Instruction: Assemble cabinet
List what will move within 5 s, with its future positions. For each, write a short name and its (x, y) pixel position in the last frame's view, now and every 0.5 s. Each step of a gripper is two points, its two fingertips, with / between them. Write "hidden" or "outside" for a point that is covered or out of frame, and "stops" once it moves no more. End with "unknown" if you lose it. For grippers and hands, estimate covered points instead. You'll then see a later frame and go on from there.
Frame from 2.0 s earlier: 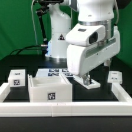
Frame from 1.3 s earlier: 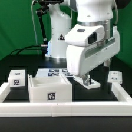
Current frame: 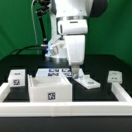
white open cabinet body: (50, 89) (50, 89) (50, 89) (50, 89) (50, 89) (50, 89) (50, 89) (47, 89) (48, 89) (62, 90) (73, 90)
gripper: (76, 78)/(73, 72) (72, 78)/(68, 73) (61, 75)/(59, 70) (51, 77)/(50, 71) (54, 80)/(51, 73) (55, 84)/(53, 76) (54, 82)/(53, 78) (53, 80)/(53, 80) (53, 80)/(53, 80) (68, 81)/(68, 81) (86, 83)/(86, 83)

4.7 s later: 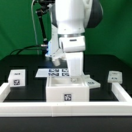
white open cabinet body: (67, 90) (77, 90) (87, 90) (95, 91) (101, 92) stops
gripper: (76, 82)/(76, 82) (90, 84)/(90, 84) (94, 84)/(93, 84) (102, 84)/(102, 84) (105, 85)/(104, 84) (100, 78)/(99, 74) (105, 66)/(109, 63) (105, 67)/(109, 63) (113, 68)/(116, 64) (115, 74)/(117, 69) (114, 77)/(116, 72)

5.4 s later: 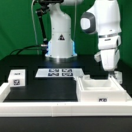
white cabinet door with handle: (115, 77) (113, 75) (111, 74) (108, 72) (102, 72) (99, 72) (100, 73) (101, 73) (102, 74) (103, 75) (104, 76)
gripper: (114, 78)/(116, 73) (114, 76)/(115, 75) (115, 76)/(115, 75) (107, 68)/(107, 68) (100, 67)/(100, 67) (99, 69)/(99, 69) (100, 70)/(100, 70) (101, 70)/(101, 70) (102, 71)/(102, 71) (103, 72)/(103, 72) (103, 73)/(103, 72)

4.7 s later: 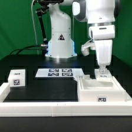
white cabinet door with handle: (103, 75) (104, 77) (105, 80) (106, 81) (107, 84) stops
gripper: (103, 72)/(103, 72) (104, 74)/(103, 73) (105, 77)/(104, 77) (105, 78)/(105, 77) (107, 81)/(106, 80) (107, 82)/(106, 81) (108, 80)/(106, 75) (101, 69)/(97, 62) (96, 70)/(92, 62) (93, 70)/(84, 63) (91, 71)/(82, 64)

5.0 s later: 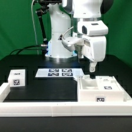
white cabinet door with handle: (87, 81) (87, 81) (87, 81) (87, 81) (87, 81) (86, 81) (83, 80) (80, 78) (76, 70) (76, 70) (76, 69)
gripper: (91, 71)/(82, 64) (89, 72)/(75, 66) (88, 73)/(75, 67) (91, 78)/(77, 70) (92, 82)/(80, 73) (87, 79)/(83, 77) (83, 77)/(82, 76) (80, 75)/(79, 74) (77, 68)/(76, 67) (77, 67)/(76, 66) (77, 66)/(76, 65)

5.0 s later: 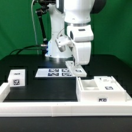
white cabinet door with handle: (76, 69) (77, 71) (84, 73) (82, 73) (81, 73) (82, 73) (81, 74) (75, 75) (76, 74) (79, 73) (83, 72)
gripper: (77, 66)/(76, 65) (77, 67)/(77, 67) (84, 69)/(84, 69) (82, 70)/(82, 69) (82, 70)/(82, 69) (82, 70)/(82, 70) (82, 71)/(82, 70) (73, 72)/(73, 71) (77, 70)/(77, 70) (78, 70)/(78, 70) (83, 69)/(83, 68)

